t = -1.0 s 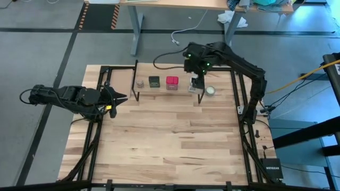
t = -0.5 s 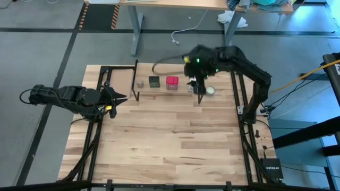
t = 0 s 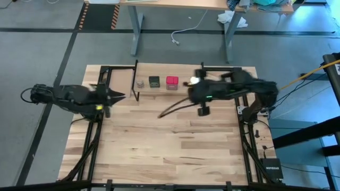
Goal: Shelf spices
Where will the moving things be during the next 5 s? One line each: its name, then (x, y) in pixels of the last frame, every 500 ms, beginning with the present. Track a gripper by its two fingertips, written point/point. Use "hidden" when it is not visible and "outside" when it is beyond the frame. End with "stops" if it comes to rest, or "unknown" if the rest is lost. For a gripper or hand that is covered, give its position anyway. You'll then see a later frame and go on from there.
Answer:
robot's left gripper: (126, 95)/(126, 97) (108, 87)/(108, 87) (112, 91)/(112, 91) (116, 96)/(116, 96) (119, 99)/(119, 99) (123, 101)/(123, 101) (123, 100)/(123, 100) (129, 103)/(129, 103) (131, 110)/(131, 110) (131, 107)/(131, 107) (132, 106)/(132, 106)
robot's right gripper: (188, 93)/(188, 93) (234, 78)/(234, 77) (230, 99)/(230, 99) (229, 106)/(229, 106) (223, 109)/(223, 109) (218, 105)/(218, 105) (215, 104)/(215, 104) (212, 110)/(212, 110) (211, 108)/(211, 108) (211, 106)/(211, 106) (210, 100)/(210, 100)

